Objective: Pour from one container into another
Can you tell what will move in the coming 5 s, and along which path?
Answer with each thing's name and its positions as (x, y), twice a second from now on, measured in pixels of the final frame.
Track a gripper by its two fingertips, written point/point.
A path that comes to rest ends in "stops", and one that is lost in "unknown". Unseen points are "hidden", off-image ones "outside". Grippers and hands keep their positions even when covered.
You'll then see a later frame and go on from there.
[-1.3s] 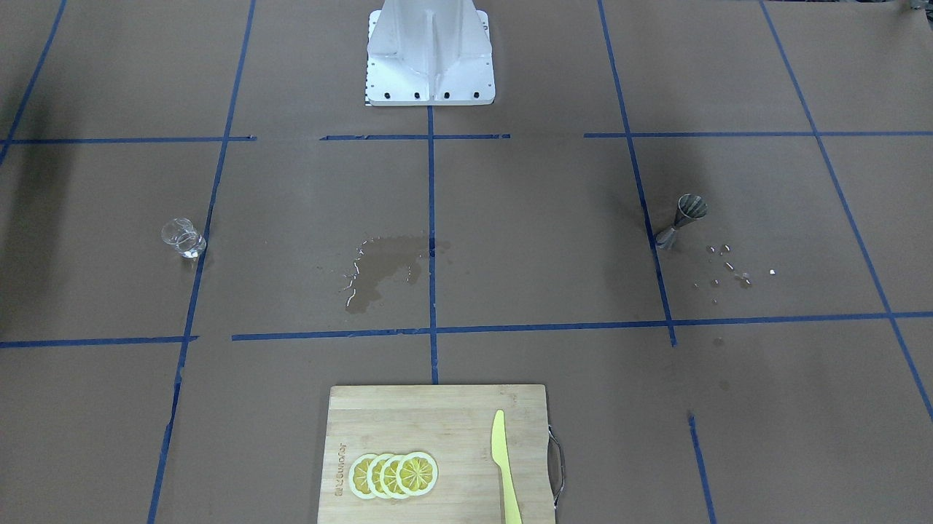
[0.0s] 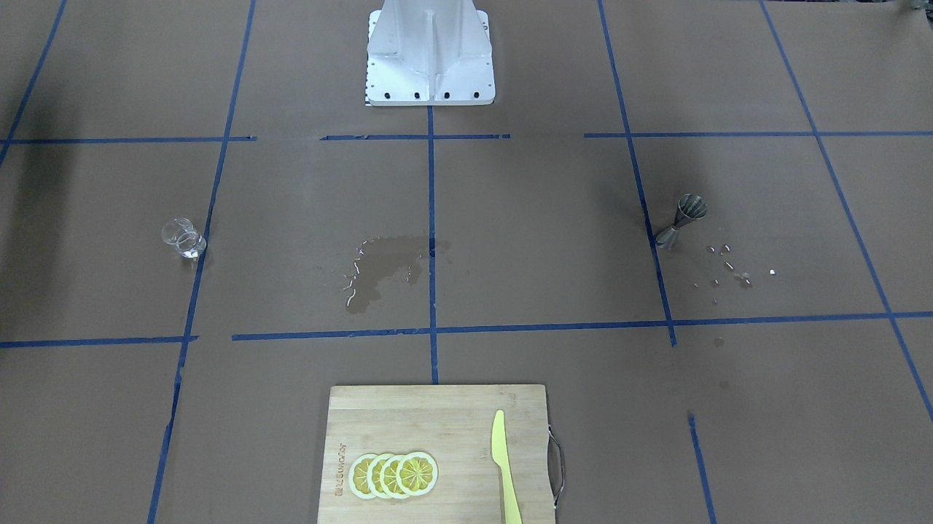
robot's left gripper: outside outside (878, 248)/(820, 231) (731, 227)/(677, 212) (704, 195)/(647, 186) (705, 178)/(651, 176) (712, 168)/(662, 168) (703, 182)/(656, 180) (689, 190)/(643, 190) (693, 207)/(646, 209) (710, 223)/(664, 225)

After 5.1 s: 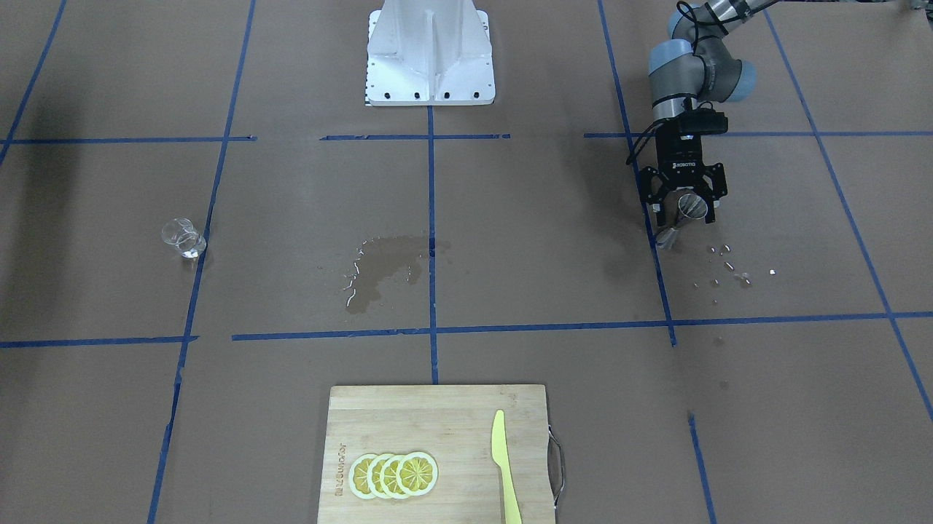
steel jigger: (679, 220) (680, 220) (680, 221) (681, 220) (675, 217) (642, 214) (617, 214) stops
robot's left gripper: (709, 224)/(663, 226) (702, 229)/(662, 231) (692, 233)/(668, 234) (684, 232)/(673, 233) (683, 230)/(672, 230) (643, 227)/(631, 226) (619, 228)/(607, 227) stops
robot's right gripper: outside outside outside outside outside outside (140, 224)/(85, 245) (214, 205)/(159, 221) (209, 195)/(154, 203) (199, 211)/(146, 215) (215, 220)/(164, 224)

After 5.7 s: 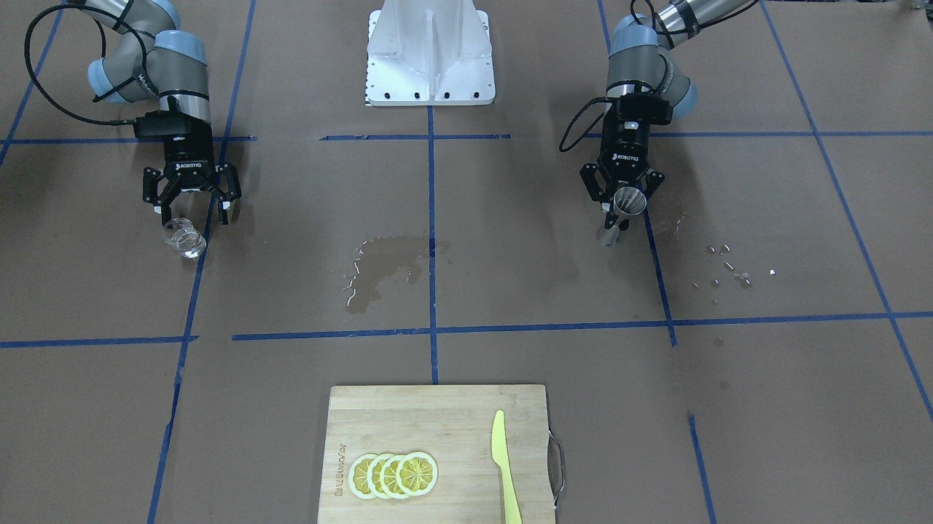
steel jigger: (621, 215) (621, 215) (621, 215) (621, 215) (621, 215) (620, 216) (590, 219) (560, 222) (530, 225) (504, 233) (478, 240)
small clear glass cup: (184, 237) (184, 237) (184, 237) (184, 237) (183, 238) (184, 240) (231, 238) (278, 236) (321, 233) (341, 225) (360, 216)
robot's left gripper: (623, 231)/(610, 229) (623, 230)/(611, 229) (624, 230)/(612, 229) (624, 230)/(611, 229) (623, 230)/(611, 229) (623, 229)/(611, 227) (613, 225)/(601, 223) (570, 226)/(557, 224) (532, 241)/(519, 238) (500, 246)/(487, 243) (482, 257)/(470, 253)
robot's right gripper: (222, 228)/(170, 231) (217, 235)/(165, 238) (215, 240)/(163, 243) (212, 245)/(163, 247) (209, 248)/(165, 249) (198, 255)/(170, 255) (211, 268)/(180, 270) (281, 263)/(248, 268) (340, 251)/(304, 256) (366, 237)/(332, 245) (379, 230)/(345, 238)

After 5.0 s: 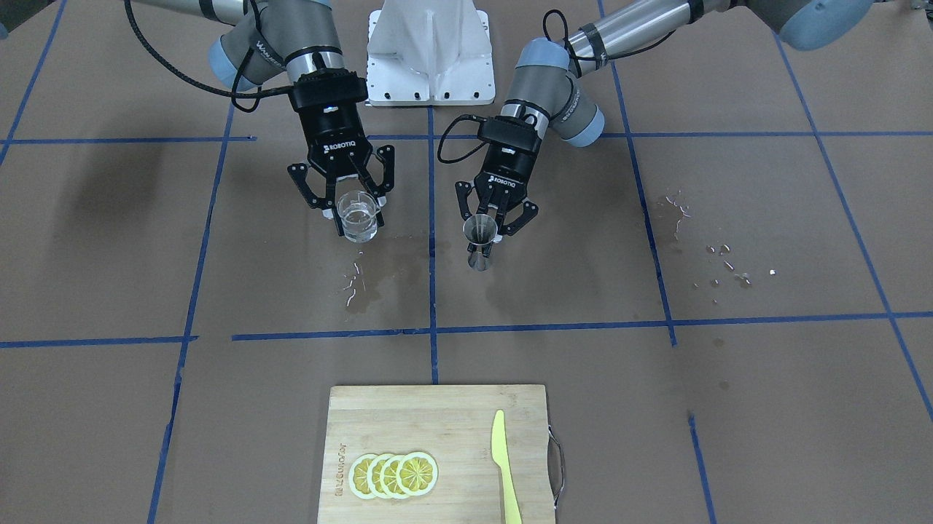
steel jigger: (480, 240) (464, 239) (449, 239) (436, 241) stops
small clear glass cup: (359, 217) (371, 204) (382, 195) (389, 193) (392, 194) (392, 195) (394, 195) (398, 195) (403, 199) stops
robot's left gripper: (484, 257)/(472, 253) (463, 254)/(451, 249) (455, 255)/(444, 250) (442, 256)/(431, 251) (430, 258)/(419, 253) (438, 260)/(426, 256) stops
robot's right gripper: (377, 231)/(343, 239) (397, 216)/(362, 224) (399, 208)/(364, 216) (404, 208)/(370, 215) (404, 210)/(371, 216) (401, 212)/(369, 218) (402, 212)/(370, 218) (406, 212)/(377, 218) (410, 215)/(383, 220) (415, 220)/(390, 225) (409, 224)/(387, 228)

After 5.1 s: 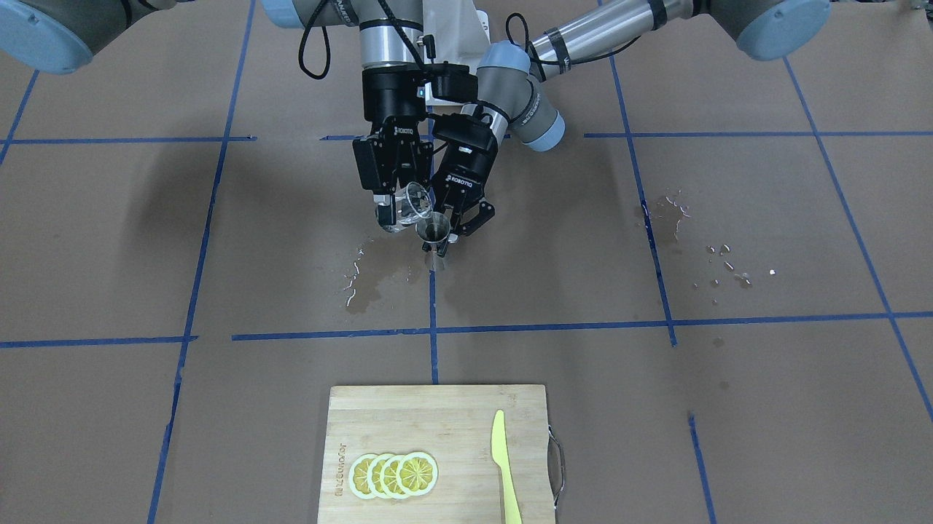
steel jigger: (434, 240) (434, 240) (434, 240) (434, 240) (434, 240) (433, 240) (464, 233) (529, 218) (595, 203) (659, 209) (675, 210)
small clear glass cup: (407, 205) (404, 208) (401, 210) (401, 210) (404, 207) (407, 204) (382, 203) (325, 206) (268, 208) (255, 208) (254, 207)
robot's left gripper: (439, 256)/(427, 252) (438, 256)/(426, 251) (437, 255)/(425, 251) (437, 255)/(425, 251) (437, 255)/(425, 250) (437, 255)/(425, 250) (445, 250)/(433, 245) (479, 225)/(467, 220) (586, 218)/(574, 215) (669, 225)/(657, 223) (686, 228)/(675, 226)
robot's right gripper: (408, 224)/(387, 228) (405, 226)/(388, 230) (399, 227)/(386, 230) (393, 227)/(384, 230) (389, 226)/(383, 228) (403, 222)/(391, 224) (401, 218)/(372, 219) (346, 211)/(308, 214) (287, 225)/(250, 228) (273, 225)/(236, 230) (273, 224)/(237, 228)

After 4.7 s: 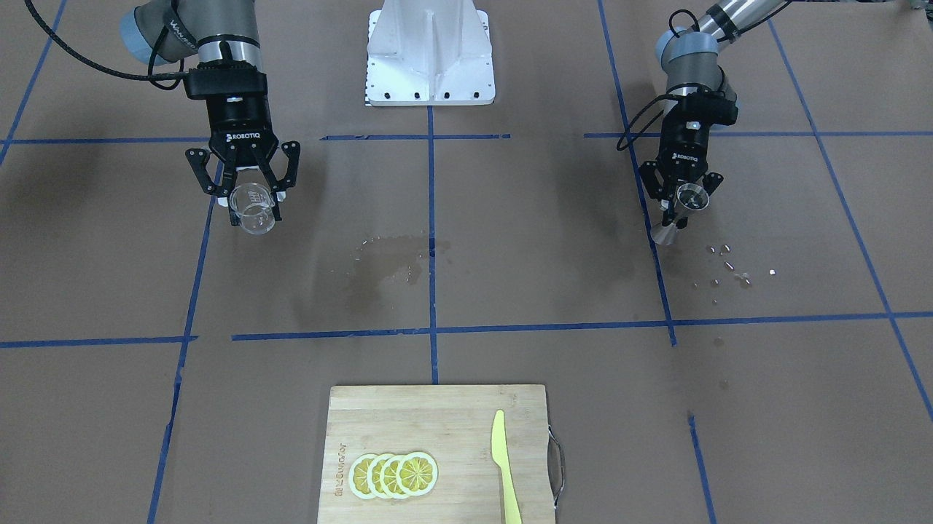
small clear glass cup: (254, 208) (254, 206) (255, 204) (257, 202) (257, 202) (258, 202) (257, 203) (249, 207) (241, 211) (230, 211) (216, 208)
robot's left gripper: (679, 228)/(667, 226) (682, 225)/(670, 223) (675, 221)/(664, 219) (682, 220)/(672, 217) (681, 218)/(669, 215) (695, 212)/(649, 201) (706, 191)/(660, 175) (720, 172)/(680, 151) (780, 185)/(736, 164) (823, 216)/(773, 196) (845, 234)/(793, 214)
robot's right gripper: (273, 225)/(236, 229) (274, 224)/(237, 228) (274, 222)/(238, 226) (277, 220)/(240, 225) (278, 219)/(241, 224) (279, 219)/(242, 224) (279, 220)/(242, 224) (279, 221)/(242, 225) (270, 229)/(233, 233) (234, 235)/(199, 239) (209, 229)/(176, 233)

